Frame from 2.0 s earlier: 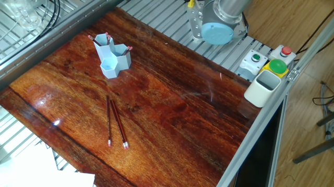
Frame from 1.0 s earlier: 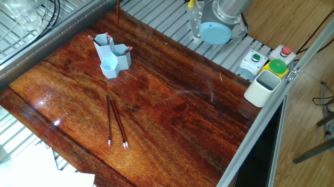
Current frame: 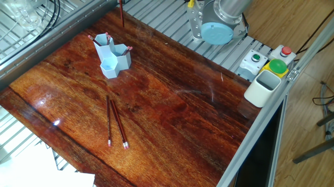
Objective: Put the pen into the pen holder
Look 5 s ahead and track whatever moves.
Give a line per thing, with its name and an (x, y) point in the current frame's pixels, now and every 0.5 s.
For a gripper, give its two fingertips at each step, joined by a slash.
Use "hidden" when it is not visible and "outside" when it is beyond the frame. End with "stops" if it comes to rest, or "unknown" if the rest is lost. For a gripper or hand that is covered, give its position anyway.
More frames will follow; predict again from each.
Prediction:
red pencil with eraser: (122, 11) (117, 15) (116, 18) (117, 26) (116, 32) (115, 39) (115, 43) (115, 46) (116, 49) (120, 56) (120, 56)
gripper: (123, 2)/(122, 2) (118, 3)/(118, 3) (117, 7)/(116, 7) (118, 16)/(117, 16) (118, 23)/(117, 23) (116, 31)/(116, 31) (116, 35)/(116, 35) (116, 38)/(116, 38) (120, 40)/(114, 39) (121, 39)/(114, 39) (120, 30)/(116, 30)

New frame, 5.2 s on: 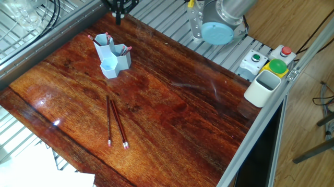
gripper: (121, 25)/(118, 25) (129, 15)/(129, 15) (135, 5)/(135, 5) outside (142, 3)/(142, 3) (145, 2)/(144, 2) (144, 6)/(144, 5) (139, 17)/(138, 17) (139, 41)/(138, 41) (144, 47)/(144, 47) (140, 52)/(139, 52)

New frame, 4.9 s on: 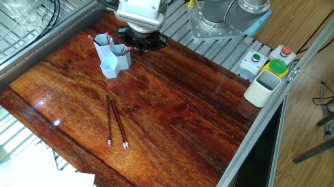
gripper: (141, 51)/(141, 51) (128, 77)/(127, 77) (137, 85)/(137, 84) (137, 80)/(137, 80) (116, 101)/(116, 101) (111, 106)/(110, 106) (112, 105)/(110, 105) (103, 122)/(98, 123) (100, 126)/(92, 126) (106, 106)/(91, 106) (107, 93)/(87, 92)

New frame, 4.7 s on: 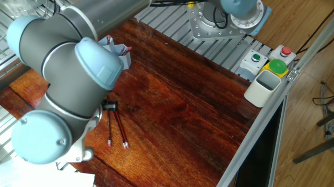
red pencil with eraser: (118, 124) (118, 124) (118, 124) (118, 124) (118, 124) (121, 122) (133, 119) (138, 117) stops
red pencil with eraser: (121, 124) (121, 124) (121, 124) (121, 124) (121, 124) (124, 122) (136, 117) (142, 116) stops
gripper: (107, 102)/(89, 102) (107, 91)/(87, 91) (110, 91)/(90, 91) (114, 108)/(96, 108) (117, 119)/(102, 118) (115, 124)/(102, 123) (113, 125)/(100, 125) (114, 127)/(102, 126) (114, 127)/(107, 127) (111, 130)/(111, 130) (98, 120)/(98, 120)

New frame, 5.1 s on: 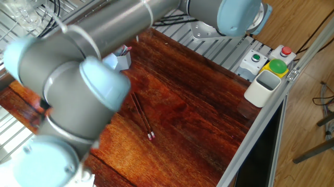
red pencil with eraser: hidden hidden (76, 123) (77, 122) (78, 97) (79, 78) (77, 72) (75, 66) (72, 61) (68, 61) (66, 60)
gripper: (91, 113)/(90, 113) (83, 115)/(82, 115) (82, 127)/(81, 127) (83, 128)/(83, 128) (80, 96)/(79, 96) (77, 80)/(77, 80) (75, 73)/(74, 73) (75, 69)/(75, 69) (73, 58)/(73, 58) (69, 58)/(68, 58) (66, 56)/(66, 56)

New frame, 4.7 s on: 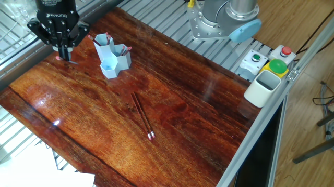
red pencil with eraser: (67, 61) (66, 60) (64, 59) (78, 51) (89, 45) (93, 48) (93, 50) (93, 52) (93, 53) (92, 51) (91, 50)
gripper: (68, 58)/(68, 58) (65, 57)/(64, 57) (64, 56)/(64, 56) (77, 44)/(76, 44) (88, 40)/(87, 40) (92, 43)/(92, 43) (93, 46)/(93, 46) (93, 49)/(93, 49) (93, 50)/(92, 50) (91, 48)/(91, 48) (90, 48)/(89, 48)

